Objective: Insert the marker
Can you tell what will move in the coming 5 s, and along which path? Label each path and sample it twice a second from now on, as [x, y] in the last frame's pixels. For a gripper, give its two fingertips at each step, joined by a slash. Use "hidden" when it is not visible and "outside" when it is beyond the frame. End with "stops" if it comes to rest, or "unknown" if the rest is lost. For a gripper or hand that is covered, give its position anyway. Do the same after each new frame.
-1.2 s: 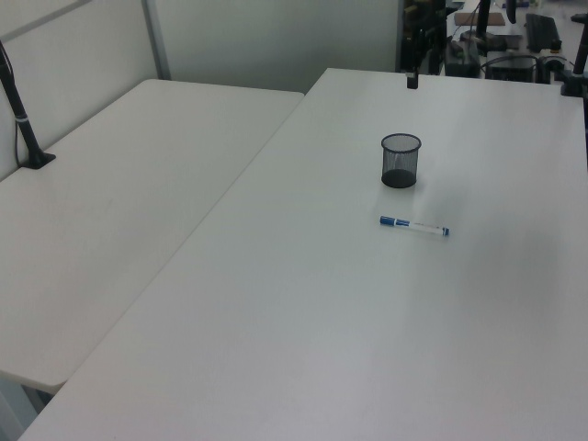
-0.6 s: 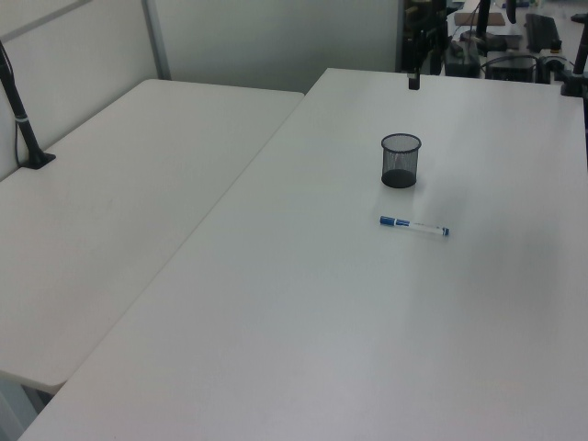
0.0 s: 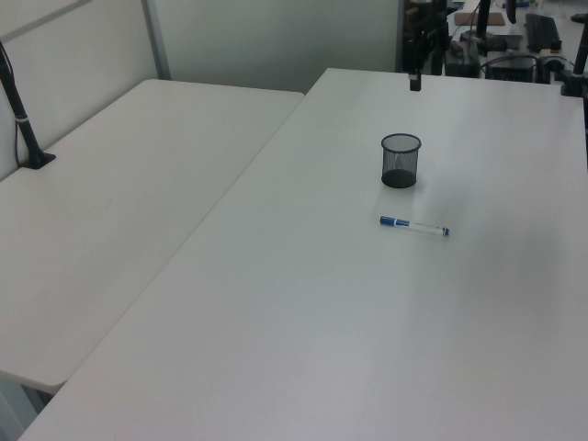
blue and white marker: [414, 226] [414, 226] [414, 226] [414, 226] [414, 226] [414, 226] [414, 226] [412, 221] [405, 179] [398, 124] [394, 105]
gripper: [435, 76]/[416, 91] [437, 78]/[418, 92] [424, 102]/[410, 116] [401, 148]/[388, 165] [394, 186]/[381, 205] [390, 207]/[380, 224] [389, 218]/[384, 228] [388, 219]/[385, 224] [376, 165]/[372, 169] [378, 110]/[374, 113] [377, 87]/[372, 89]

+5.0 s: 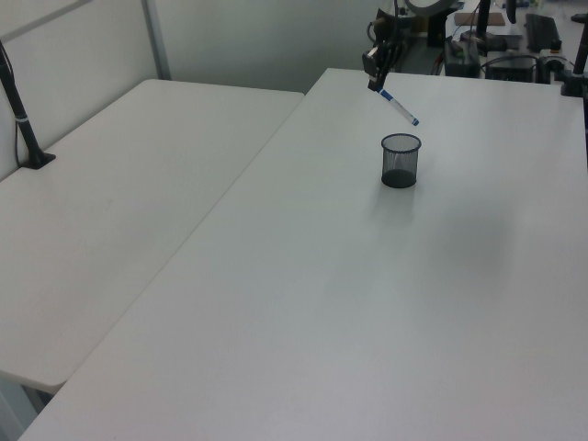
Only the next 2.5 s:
blue and white marker: [394, 104] [391, 120] [393, 134] [396, 152] stops
gripper: [377, 87]/[372, 89] [374, 105]/[370, 107] [374, 113]/[370, 116] [385, 111]/[377, 116] [419, 100]/[398, 112] [413, 98]/[394, 111]

